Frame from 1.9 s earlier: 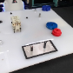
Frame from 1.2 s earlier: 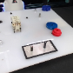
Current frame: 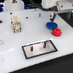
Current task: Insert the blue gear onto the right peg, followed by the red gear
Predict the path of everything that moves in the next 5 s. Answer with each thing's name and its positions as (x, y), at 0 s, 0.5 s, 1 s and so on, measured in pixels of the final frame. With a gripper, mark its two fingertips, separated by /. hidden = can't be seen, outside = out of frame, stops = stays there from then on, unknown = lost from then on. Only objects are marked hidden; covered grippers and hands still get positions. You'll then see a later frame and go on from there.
blue gear: (52, 26) (52, 26) (53, 26) (53, 26) (54, 25) (56, 24) (57, 23) (55, 24) (52, 28) (50, 34) (48, 39)
robot gripper with green pads: (53, 21)/(69, 19) (48, 27)/(64, 25) (48, 28)/(63, 25) (48, 28)/(62, 26) (49, 28)/(61, 26) (51, 26)/(62, 24) (51, 25)/(63, 23) (48, 26)/(61, 24) (45, 31)/(59, 28) (43, 37)/(58, 34) (41, 42)/(56, 39)

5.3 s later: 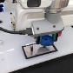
blue gear: (47, 40) (47, 41) (47, 40) (46, 43) (46, 44) (45, 46) (45, 47) stops
robot gripper with green pads: (39, 43)/(55, 41) (39, 44)/(54, 41) (39, 43)/(55, 41) (39, 46)/(54, 43) (39, 47)/(54, 45) (38, 49)/(54, 46) (37, 50)/(56, 47) (38, 45)/(59, 41) (41, 37)/(61, 33) (46, 31)/(64, 28) (50, 28)/(67, 25)

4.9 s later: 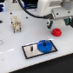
red gear: (57, 32) (57, 32) (57, 32) (57, 32) (57, 32) (57, 32) (57, 32) (57, 33) (59, 29) (61, 25) (56, 27)
robot gripper with green pads: (50, 28)/(67, 25) (50, 30)/(67, 27) (48, 31)/(65, 28) (47, 33)/(64, 31) (47, 34)/(64, 32) (47, 35)/(64, 33) (49, 35)/(64, 33) (53, 35)/(62, 33) (54, 31)/(64, 29) (55, 28)/(66, 25) (50, 30)/(62, 27)

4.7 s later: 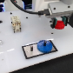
red gear: (60, 25) (54, 28) (51, 35) (48, 40) (47, 41) (47, 40) (46, 39) (45, 40) (46, 40) (47, 41) (48, 40)
robot gripper with green pads: (54, 28)/(65, 26) (48, 31)/(60, 28) (45, 38)/(57, 36) (42, 43)/(55, 41) (41, 45)/(54, 42) (41, 43)/(53, 41) (40, 42)/(52, 39) (40, 43)/(51, 40) (40, 43)/(52, 41) (41, 43)/(53, 41) (42, 43)/(54, 41)

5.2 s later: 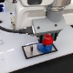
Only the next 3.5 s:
red gear: (48, 40) (47, 40) (47, 41) (48, 40) (49, 39) (46, 41) (46, 44) (46, 44)
robot gripper with green pads: (42, 43)/(54, 40) (41, 43)/(54, 40) (41, 44)/(53, 42) (42, 43)/(54, 41) (43, 42)/(55, 40) (40, 44)/(52, 42) (40, 46)/(52, 44) (40, 47)/(52, 45)

